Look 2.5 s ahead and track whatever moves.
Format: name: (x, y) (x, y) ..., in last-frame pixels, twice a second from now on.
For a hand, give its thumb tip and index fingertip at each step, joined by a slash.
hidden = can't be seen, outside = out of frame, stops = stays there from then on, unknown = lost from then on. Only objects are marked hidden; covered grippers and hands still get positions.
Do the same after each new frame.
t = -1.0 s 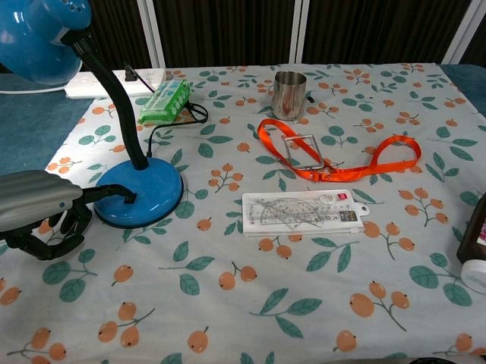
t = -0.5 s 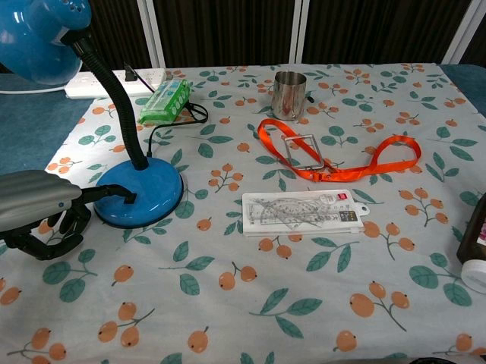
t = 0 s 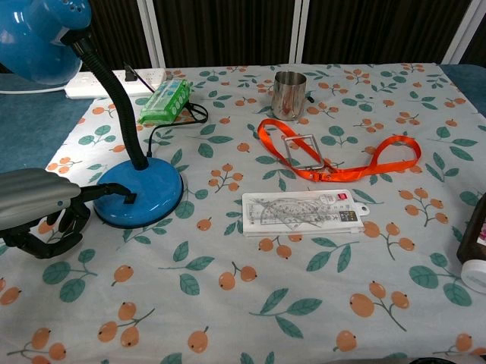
five-fingered robot hand: (80, 236)/(129, 193) (79, 239)/(132, 197) (81, 239)/(133, 198) (80, 236)/(131, 197) (53, 220)/(106, 155) outside

